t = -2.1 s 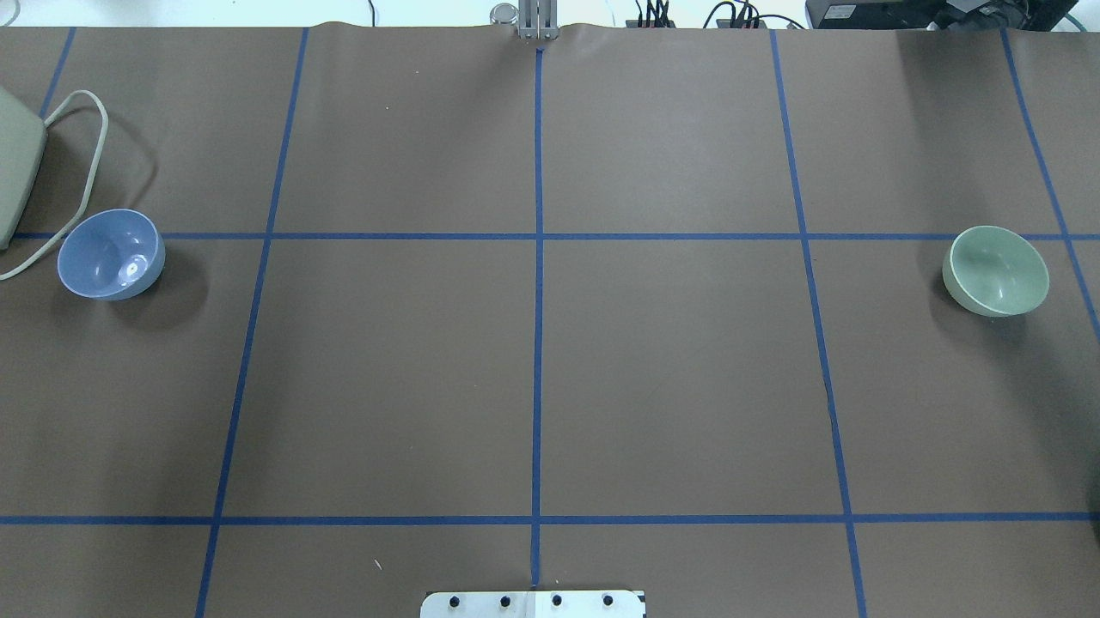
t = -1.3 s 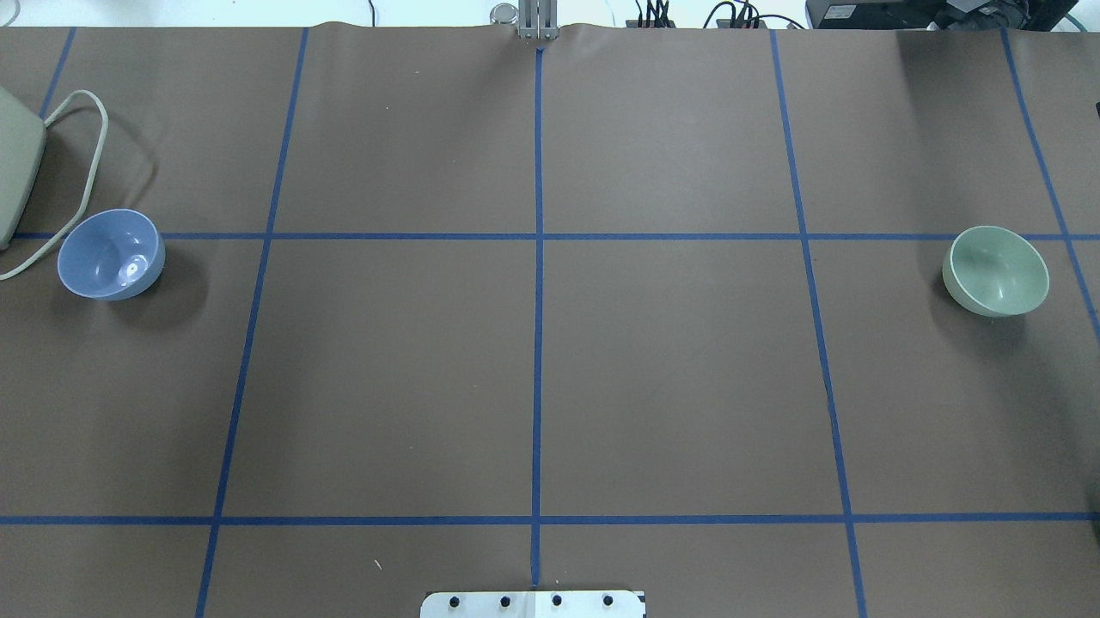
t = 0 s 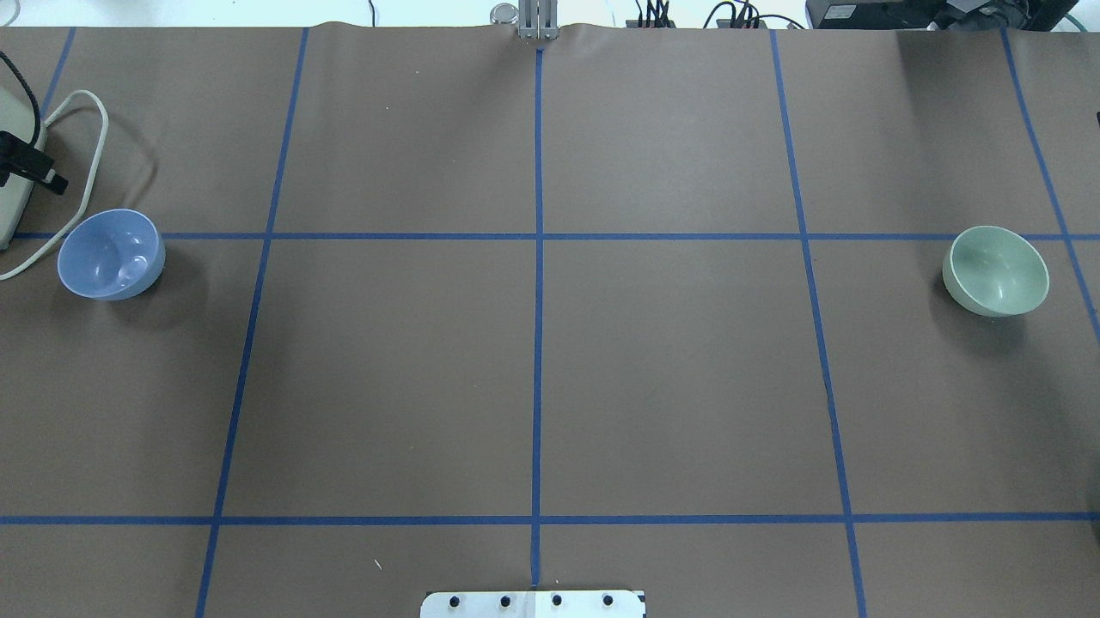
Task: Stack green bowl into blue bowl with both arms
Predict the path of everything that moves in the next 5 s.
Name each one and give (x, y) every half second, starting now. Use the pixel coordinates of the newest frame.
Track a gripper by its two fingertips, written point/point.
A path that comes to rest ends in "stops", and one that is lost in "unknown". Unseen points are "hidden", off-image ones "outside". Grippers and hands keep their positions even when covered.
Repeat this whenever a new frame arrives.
blue bowl: (112, 254) (112, 254) (112, 254) (112, 254) (117, 251) (142, 237) (230, 221) (351, 216) (442, 249) (495, 276) (506, 281)
robot's left gripper: (5, 180)/(59, 189) (38, 191)/(93, 205) (42, 212)/(96, 228) (52, 229)/(96, 243) (81, 241)/(92, 244) (98, 234)/(101, 235) (169, 196)/(172, 196) (307, 219)/(310, 219) (400, 260)/(404, 259) (447, 284)/(450, 284) (457, 286)/(460, 286)
robot's right gripper: outside outside (1098, 115)/outside (1094, 117)/outside (1093, 118)/outside (1085, 120)/outside (1021, 137)/(1090, 138) (962, 168)/(1028, 166) (937, 202)/(1000, 200) (925, 226)/(988, 224) (922, 255)/(982, 253)

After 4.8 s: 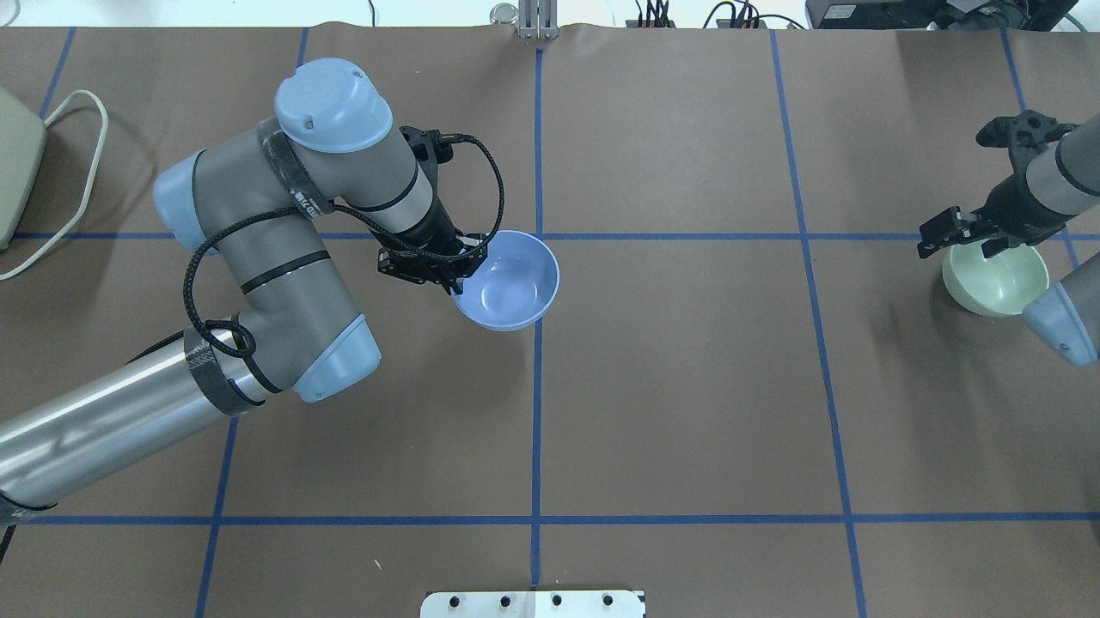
blue bowl: (505, 280) (508, 282) (510, 289) (516, 301) (525, 314) (530, 320) stops
green bowl: (995, 271) (995, 271) (988, 269) (976, 260) (966, 243) (956, 223) (913, 217) (815, 230) (718, 246) (626, 269) (563, 291)
robot's left gripper: (455, 287)/(458, 286) (458, 286)/(461, 286) (460, 295)/(463, 294) (465, 306)/(468, 306) (477, 319)/(480, 319) (484, 323)/(487, 322) (461, 312)/(504, 307) (344, 256)/(406, 251) (196, 221)/(253, 224) (141, 238)/(198, 245) (131, 246)/(187, 253)
robot's right gripper: (922, 247)/(982, 245) (915, 262)/(972, 258) (925, 265)/(943, 264) (927, 258)/(930, 258) (919, 235)/(922, 235) (908, 218)/(912, 218) (882, 195)/(885, 195) (779, 200)/(783, 201) (652, 230)/(656, 231) (570, 253)/(574, 254) (502, 281)/(506, 282)

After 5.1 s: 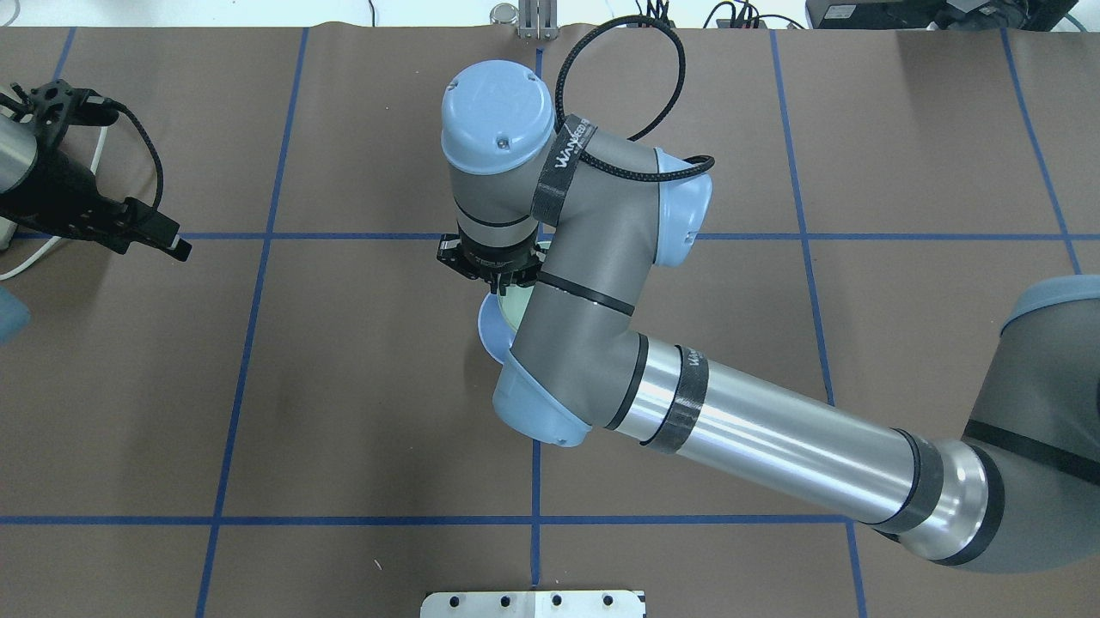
green bowl: (550, 295) (538, 309) (536, 316) (536, 317) (533, 314) (525, 305) (527, 302) (522, 303) (526, 314) stops
robot's left gripper: (130, 247)/(186, 254) (123, 252)/(179, 260) (120, 255)/(175, 263) (119, 255)/(175, 263) (118, 257)/(173, 265) (117, 257)/(172, 265) (117, 258)/(173, 266) (117, 259)/(173, 267) (117, 259)/(173, 267) (117, 258)/(172, 266) (40, 230)/(94, 241)
robot's right gripper: (497, 288)/(501, 289) (486, 314)/(490, 314) (491, 314)/(495, 314) (493, 314)/(496, 314) (486, 309)/(490, 309) (475, 299)/(479, 300) (475, 291)/(478, 291) (468, 291)/(475, 291) (439, 280)/(502, 283) (453, 230)/(527, 234) (655, 122)/(734, 124)

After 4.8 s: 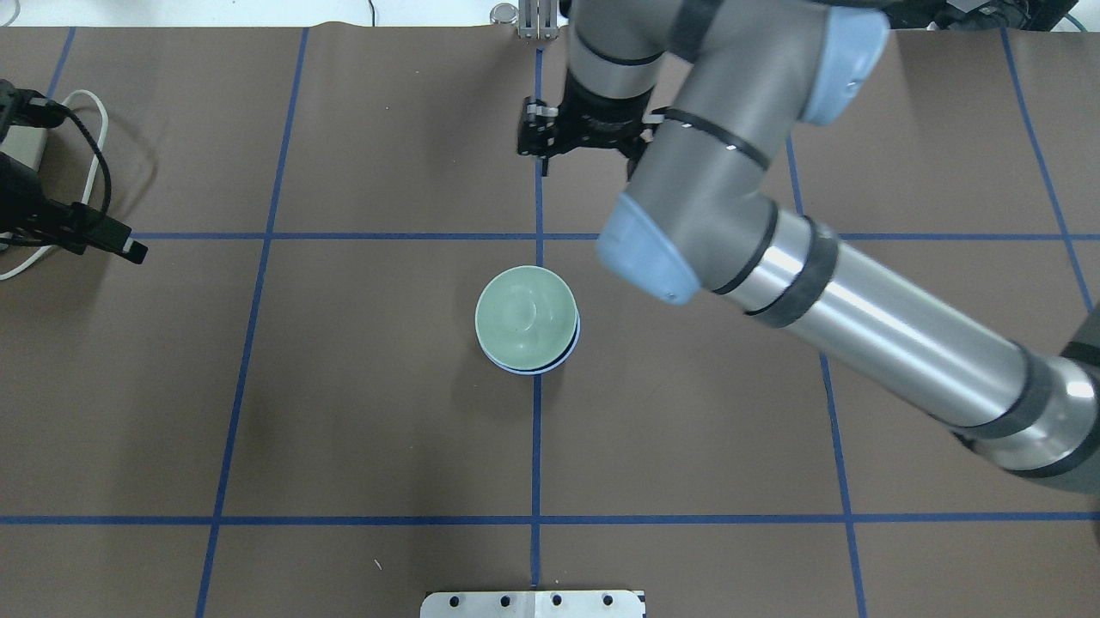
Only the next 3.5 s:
robot's left gripper: (84, 246)/(139, 255) outside/(2, 213) outside outside outside stops
robot's right gripper: (552, 167)/(630, 170) (853, 64)/(929, 60) (1068, 52)/outside outside outside outside outside outside

